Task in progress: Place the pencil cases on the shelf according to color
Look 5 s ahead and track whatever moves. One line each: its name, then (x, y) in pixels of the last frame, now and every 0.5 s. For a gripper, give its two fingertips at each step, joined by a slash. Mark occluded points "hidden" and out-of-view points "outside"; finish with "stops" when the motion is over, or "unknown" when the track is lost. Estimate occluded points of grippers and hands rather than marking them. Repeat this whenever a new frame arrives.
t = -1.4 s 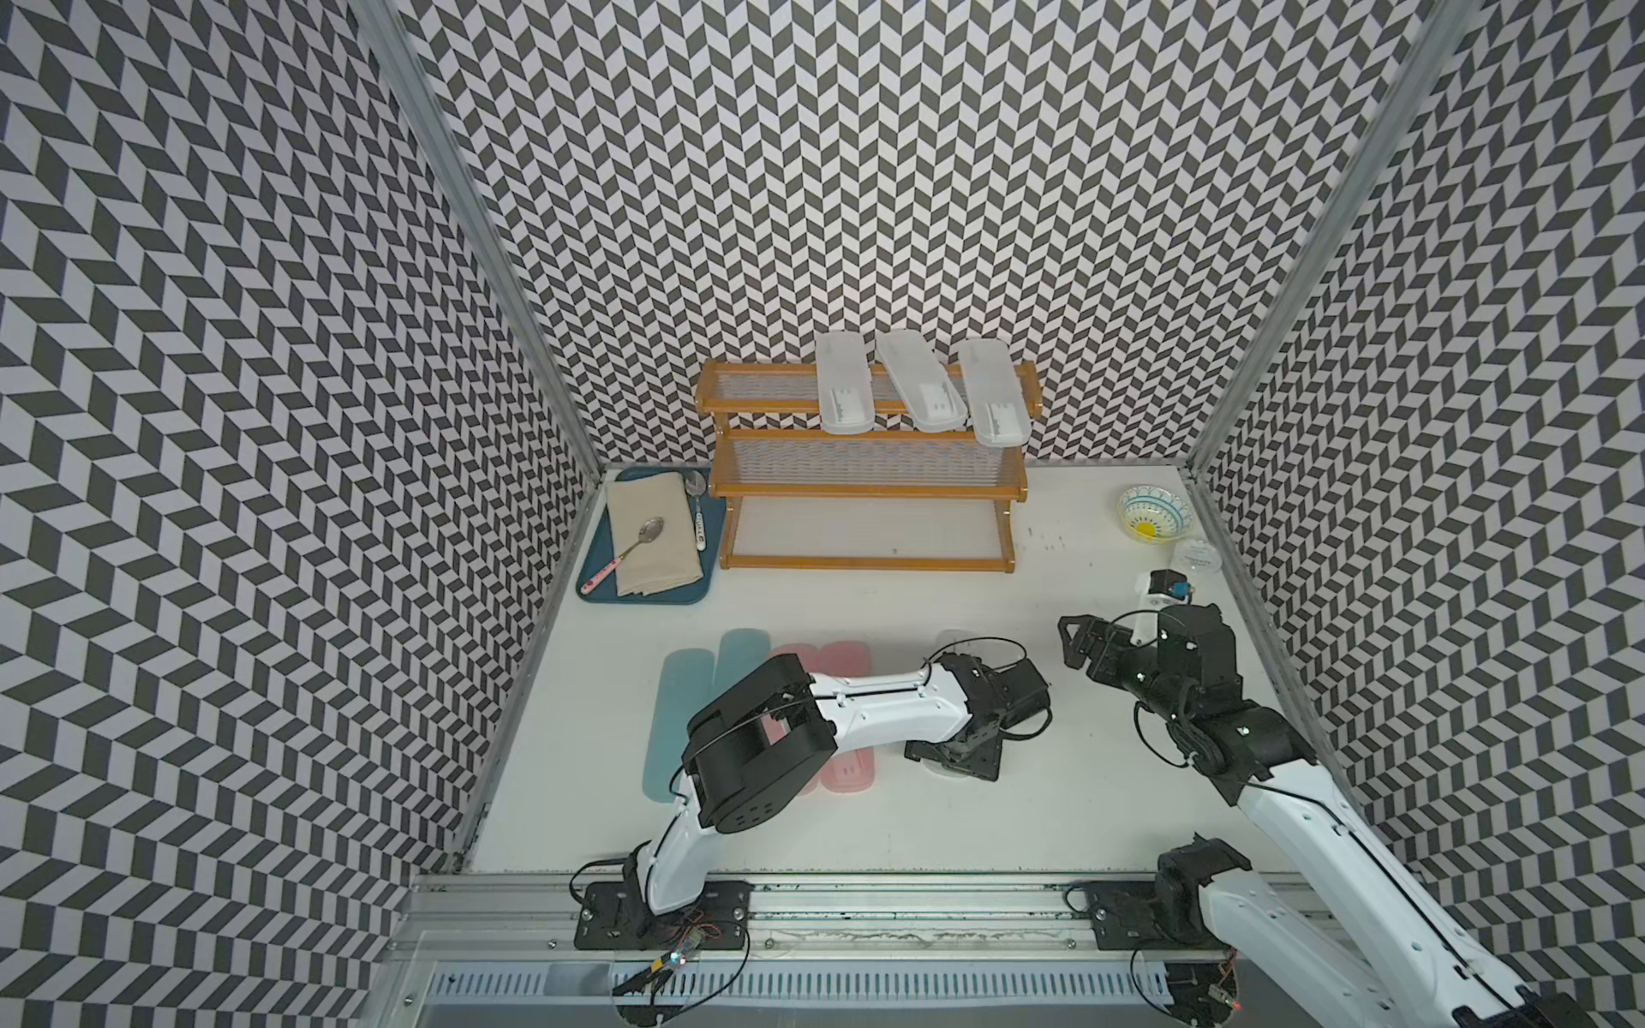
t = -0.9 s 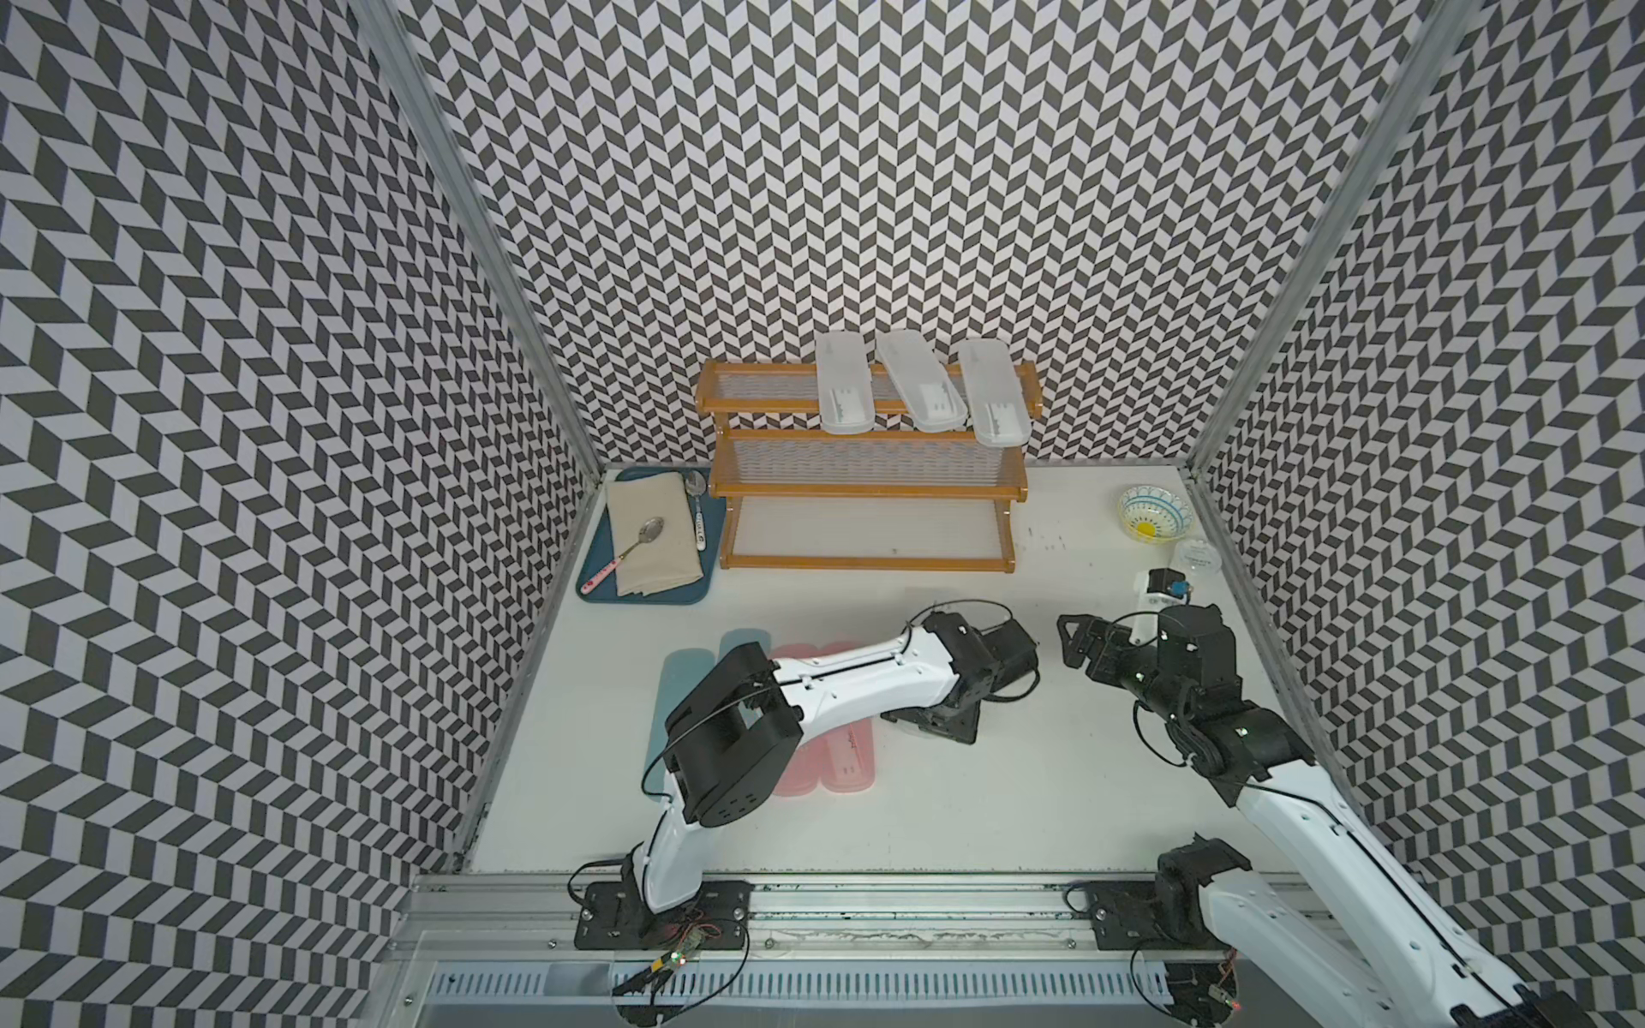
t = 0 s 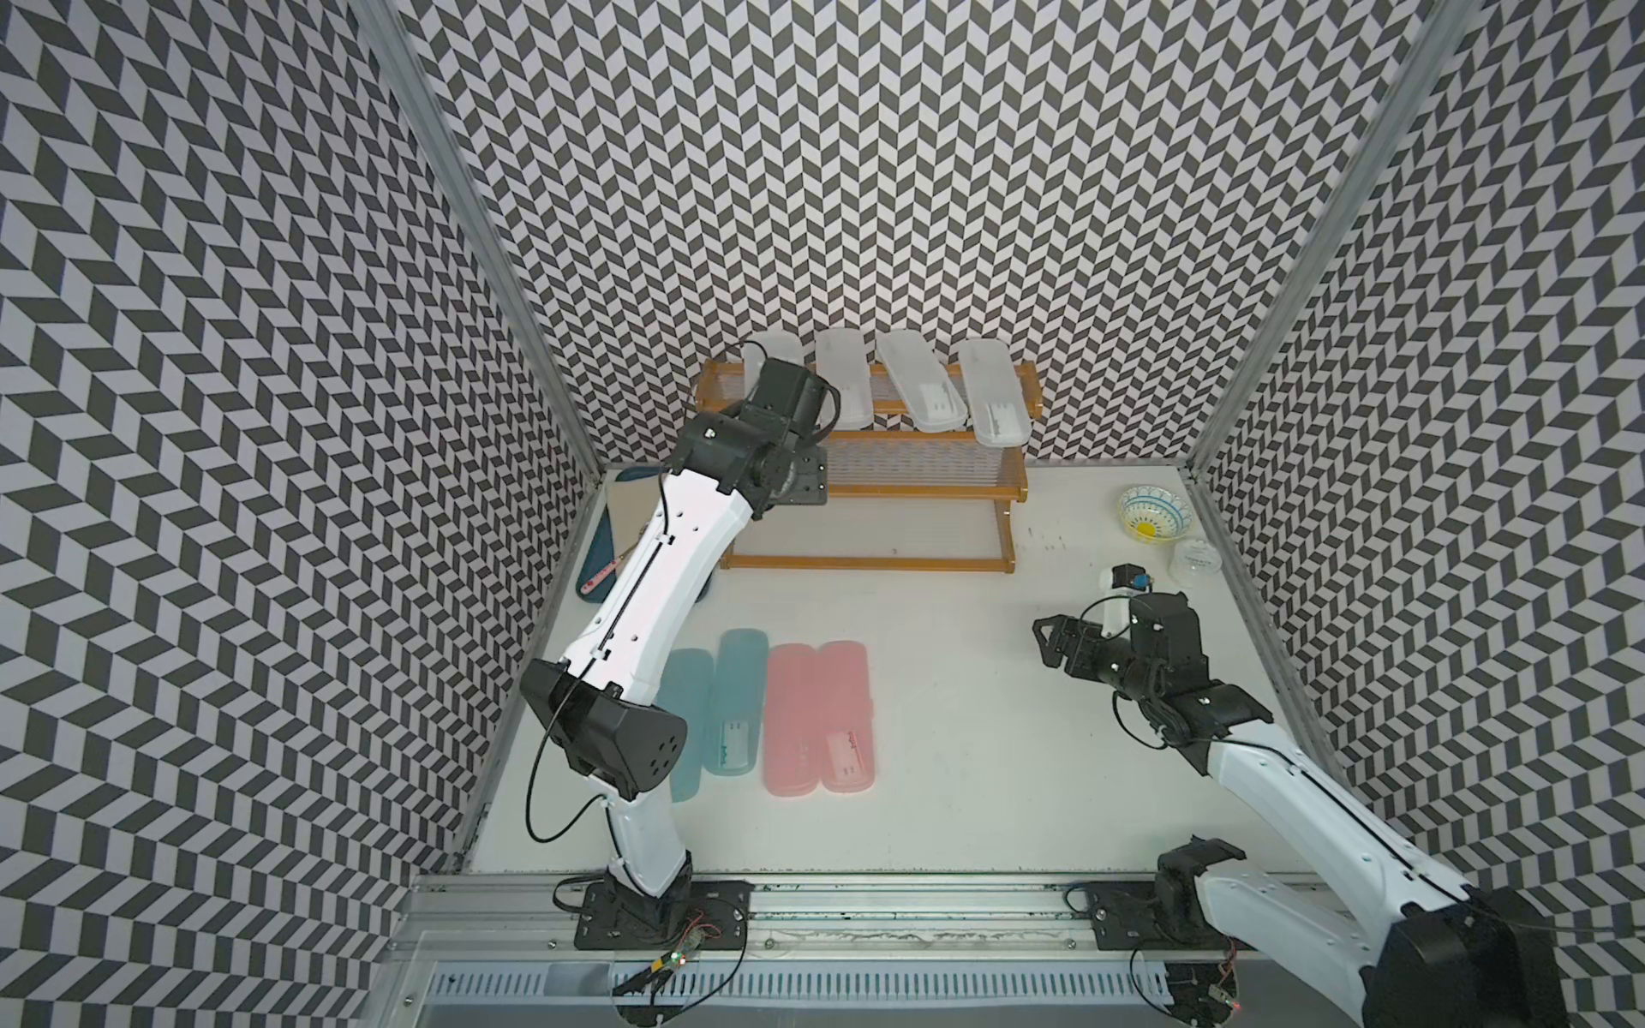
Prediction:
pink pencil case with label: (846, 714) (846, 714) (846, 714) (846, 714) (846, 714) (846, 714) (846, 714) (846, 714) (889, 694) (964, 676) (961, 676)
robot's left gripper: (752, 479)/(809, 480) (743, 438)/(795, 443) (729, 408)/(783, 413) (727, 402)/(793, 409) (713, 384)/(785, 383) (709, 507)/(779, 498) (724, 605)/(785, 586) (715, 617)/(773, 593) stops
robot's right gripper: (1034, 625)/(1084, 634) (1020, 637)/(1068, 645) (1014, 641)/(1060, 649) (1010, 645)/(1055, 652) (995, 638)/(1041, 643) (927, 673)/(973, 670) (840, 712)/(890, 701) (819, 720)/(872, 701) (869, 696)/(926, 682) (942, 692)/(1003, 685) (954, 729)/(1013, 720)

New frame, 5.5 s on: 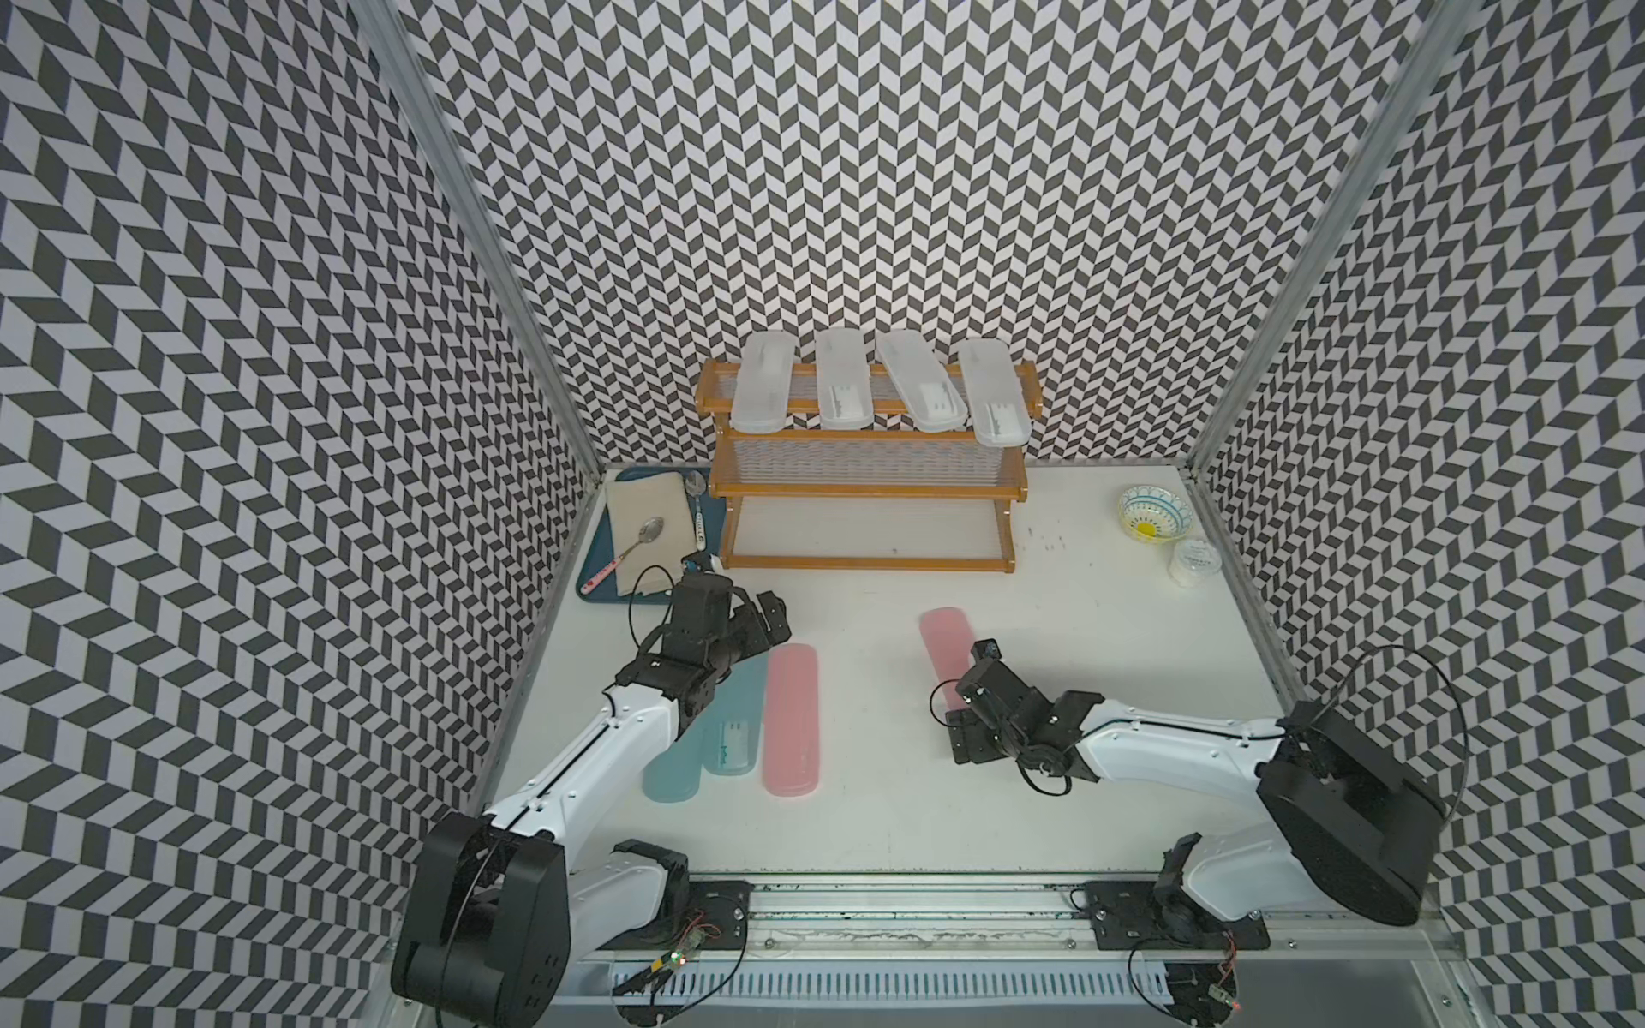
pink pencil case with label: (961, 676) (978, 678) (972, 609) (943, 522) (928, 481) (917, 473) (910, 469) (916, 472) (916, 477) (910, 470) (909, 464)
robot's left gripper: (725, 627)/(781, 604) (725, 626)/(781, 603) (740, 608)/(798, 588) (745, 598)/(802, 580) (758, 605)/(815, 591) (773, 610)/(831, 600) (782, 615)/(840, 607) (779, 611)/(838, 604) (776, 611)/(836, 604) (772, 641)/(831, 632) (773, 677)/(834, 666)
robot's right gripper: (950, 732)/(1006, 718) (968, 733)/(1016, 725) (961, 675)/(1010, 669) (932, 587)/(981, 582) (917, 538)/(965, 535) (908, 513)/(954, 511) (901, 512)/(955, 511) (912, 522)/(965, 521) (930, 553)/(954, 551) (907, 522)/(930, 519) (899, 556)/(945, 550)

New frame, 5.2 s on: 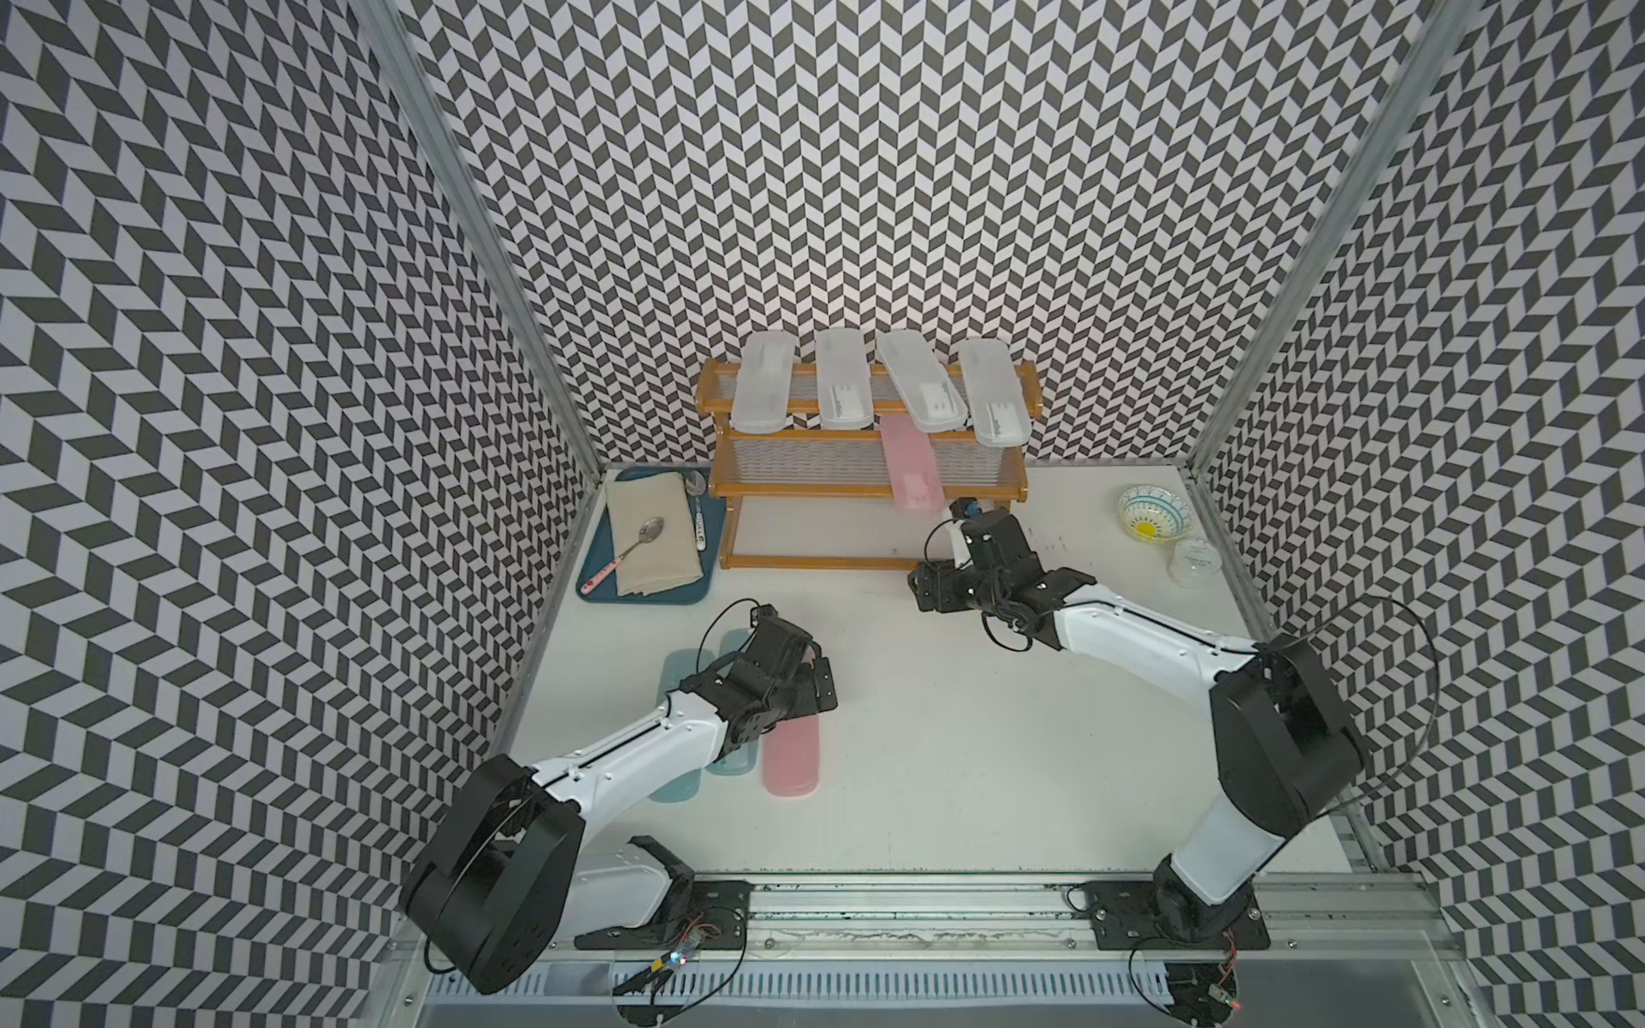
plain pink pencil case: (792, 717) (792, 717) (792, 717) (792, 717) (824, 706) (879, 683) (879, 681) (876, 678) (875, 678) (871, 671) (860, 611)
robot's left gripper: (766, 693)/(828, 680) (782, 718)/(845, 707) (788, 715)/(853, 707) (764, 751)/(831, 739) (800, 732)/(864, 730) (853, 703)/(917, 706) (757, 630)/(821, 618) (687, 600)/(748, 578) stops
robot's right gripper: (910, 578)/(957, 572) (932, 647)/(980, 640) (937, 638)/(987, 631) (939, 641)/(989, 635) (946, 643)/(997, 636) (965, 651)/(1018, 645) (905, 743)/(953, 728) (871, 739)/(926, 720) (861, 742)/(912, 720) (870, 738)/(916, 718) (852, 655)/(900, 639)

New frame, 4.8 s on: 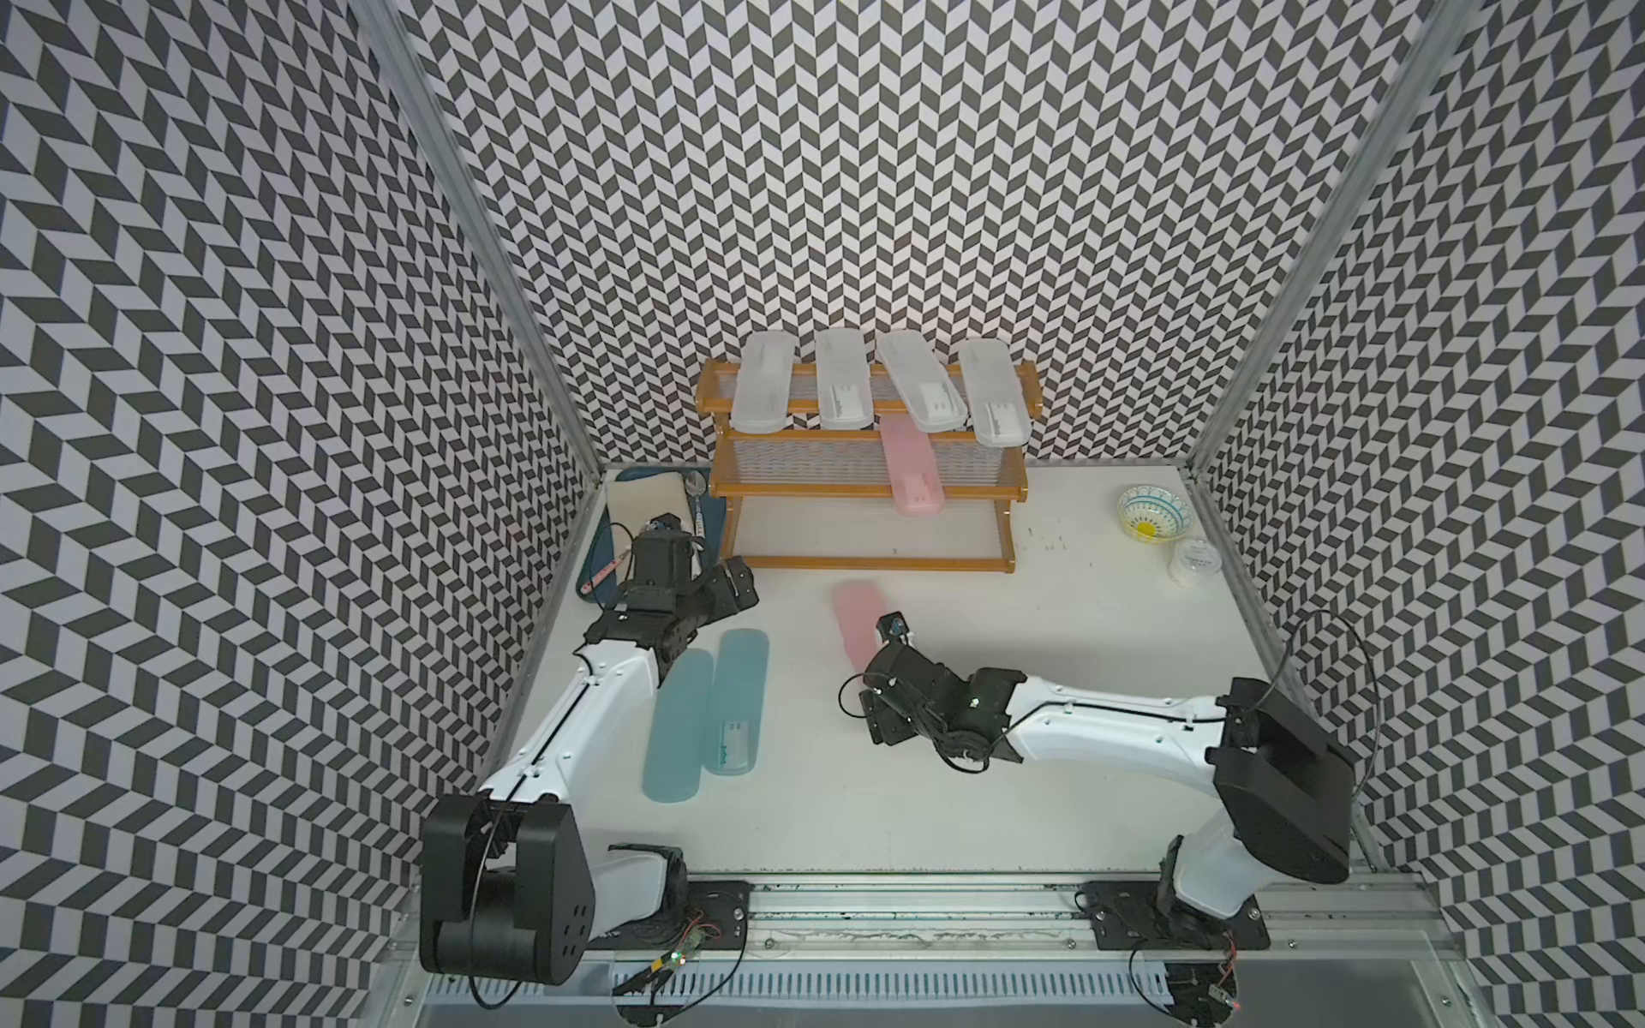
plain pink pencil case: (869, 648) (846, 555) (835, 491) (838, 470) stops
teal pencil case with label: (735, 702) (735, 702) (735, 702) (735, 702) (735, 702) (735, 702) (735, 702) (735, 702) (745, 701) (797, 698) (851, 704)
robot's left gripper: (689, 596)/(748, 573) (685, 592)/(744, 570) (690, 591)/(748, 568) (694, 592)/(752, 570) (699, 594)/(756, 572) (702, 598)/(760, 576) (728, 680)/(786, 656) (722, 704)/(780, 675) (715, 701)/(775, 674) (795, 689)/(856, 672) (794, 687)/(856, 672)
robot's right gripper: (867, 701)/(914, 682) (838, 611)/(886, 598) (824, 549)/(872, 541) (822, 519)/(868, 514) (817, 502)/(872, 499) (822, 514)/(881, 512) (862, 563)/(922, 555) (886, 636)/(944, 623) (887, 634)/(945, 619) (901, 625)/(961, 613) (937, 617)/(999, 611)

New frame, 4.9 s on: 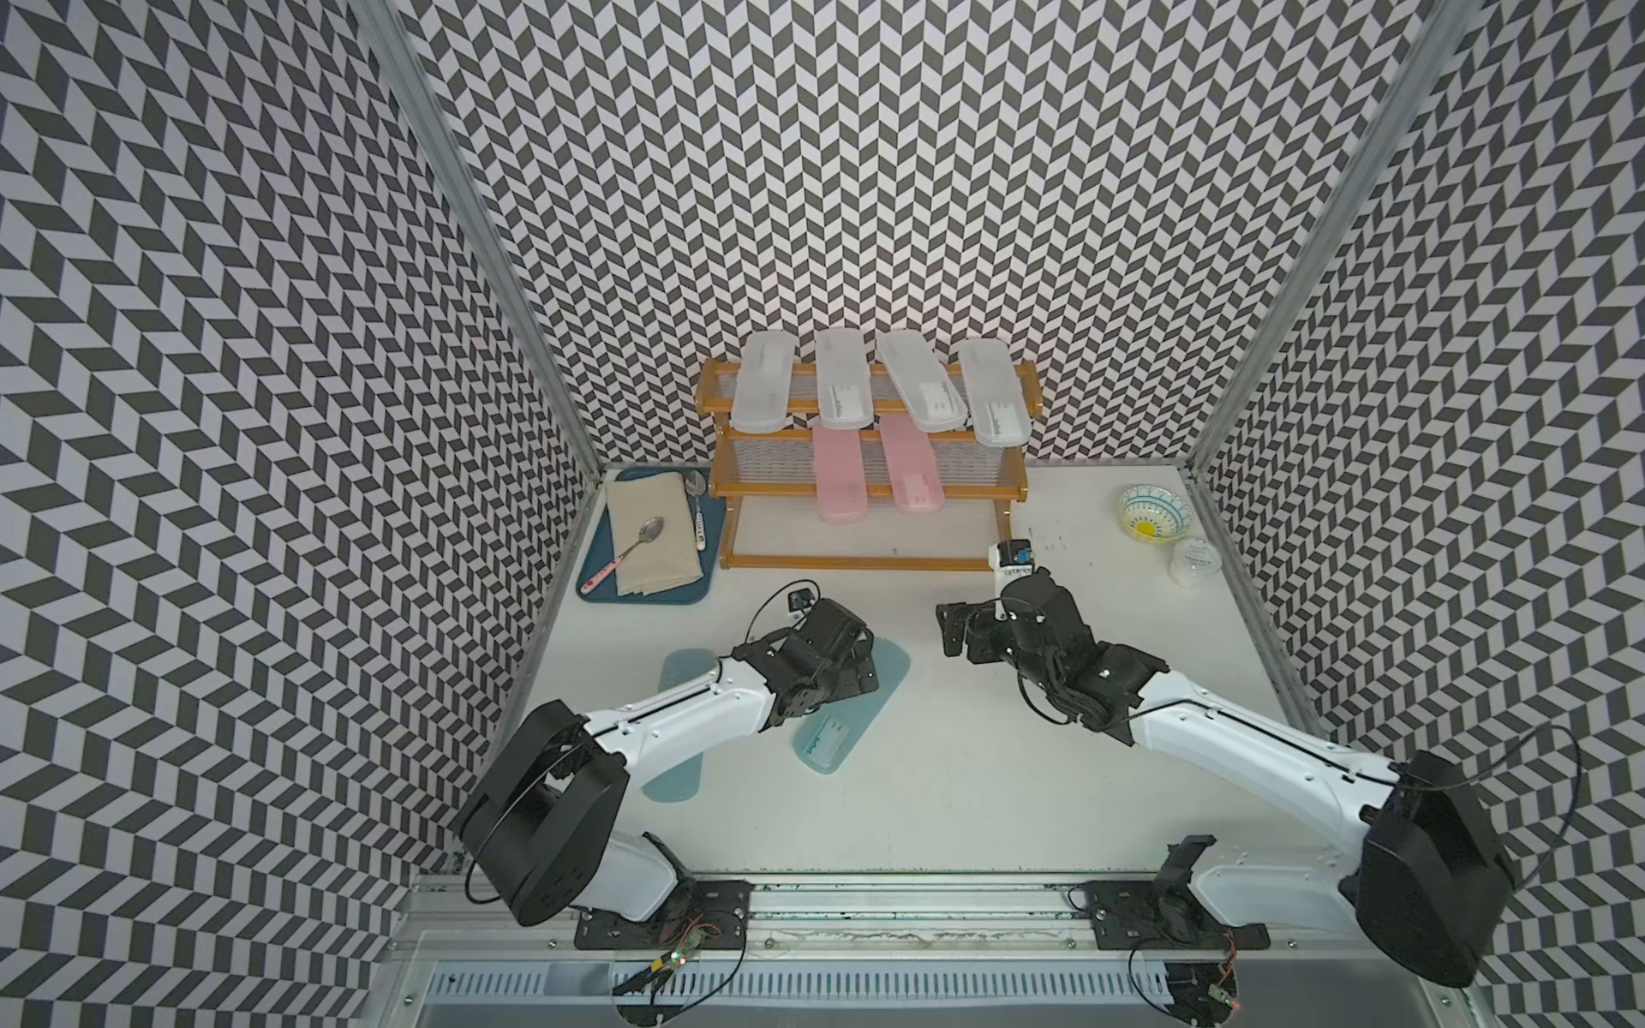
teal pencil case with label: (851, 704) (853, 704) (886, 713) (892, 714) (890, 714) (889, 714) (889, 714) (889, 714) (895, 714) (923, 708) (943, 699)
plain teal pencil case: (679, 725) (679, 725) (679, 725) (679, 725) (679, 725) (699, 721) (730, 716) (743, 714) stops
robot's left gripper: (804, 681)/(866, 666) (801, 724)/(864, 715) (860, 725)/(925, 726) (706, 689)/(765, 655) (654, 725)/(702, 675) (665, 718)/(713, 671) (715, 706)/(767, 669) (719, 700)/(771, 664) stops
robot's right gripper: (938, 610)/(1000, 603) (934, 627)/(995, 620) (949, 621)/(1012, 618) (912, 668)/(969, 663) (848, 707)/(903, 694) (850, 703)/(907, 690) (932, 700)/(991, 695) (875, 719)/(934, 708) (858, 744)/(919, 727) (924, 745)/(988, 730) (950, 767)/(1013, 747)

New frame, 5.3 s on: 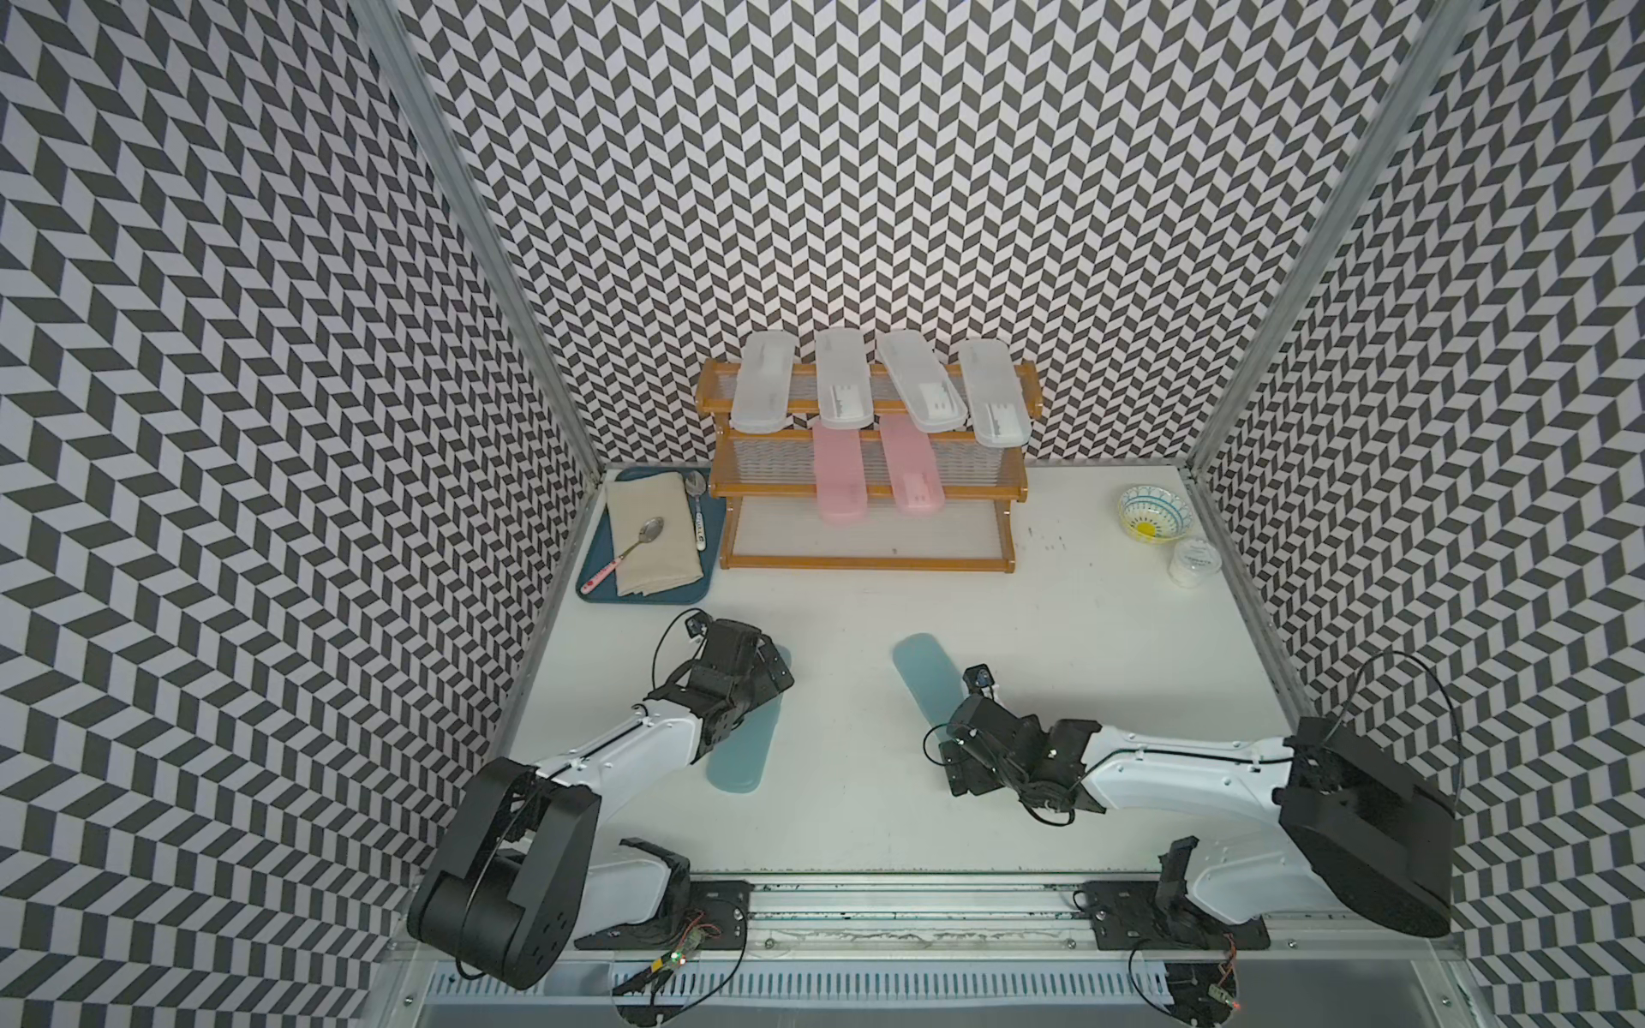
teal pencil case with label: (943, 699) (959, 702) (982, 658) (979, 618) (959, 566) (962, 547) (960, 533) stops
plain teal pencil case: (748, 717) (750, 720) (753, 720) (758, 722) (758, 722) (758, 722) (758, 722) (769, 722) (780, 722) (806, 713) (851, 689)
robot's left gripper: (727, 697)/(781, 665) (731, 694)/(785, 664) (737, 689)/(791, 659) (739, 693)/(795, 665) (741, 691)/(797, 664) (742, 689)/(798, 663) (742, 688)/(798, 663) (734, 694)/(791, 668) (722, 729)/(780, 697) (778, 733)/(834, 704) (753, 647)/(807, 616)
robot's right gripper: (947, 759)/(1006, 739) (962, 755)/(1010, 743) (978, 720)/(1029, 714) (977, 679)/(1028, 675) (950, 610)/(997, 610) (950, 595)/(995, 596) (947, 563)/(989, 567) (942, 570)/(997, 577) (958, 620)/(1013, 624) (956, 639)/(1011, 640) (886, 710)/(938, 689)

